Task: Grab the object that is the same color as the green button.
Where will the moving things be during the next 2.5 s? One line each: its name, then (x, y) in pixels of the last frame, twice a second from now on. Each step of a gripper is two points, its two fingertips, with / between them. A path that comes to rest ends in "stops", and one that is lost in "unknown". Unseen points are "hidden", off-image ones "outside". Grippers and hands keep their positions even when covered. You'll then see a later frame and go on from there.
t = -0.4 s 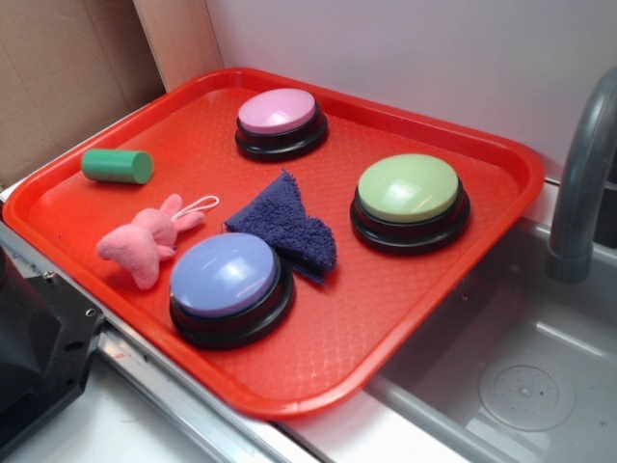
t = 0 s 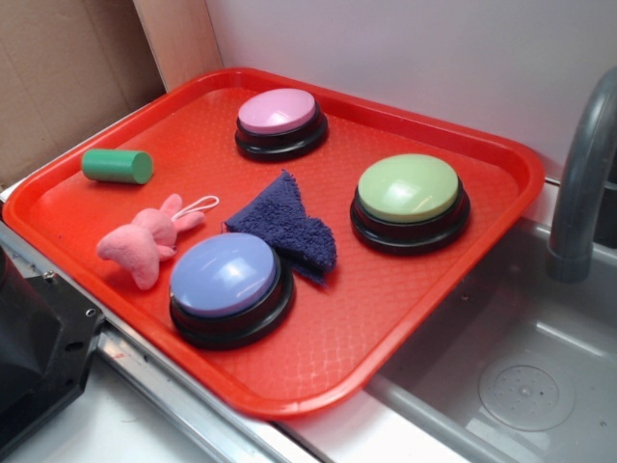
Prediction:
robot's right gripper: outside outside (18, 29)/(5, 79) (93, 100)/(76, 147) (107, 140)/(86, 184) (111, 159)/(102, 195)

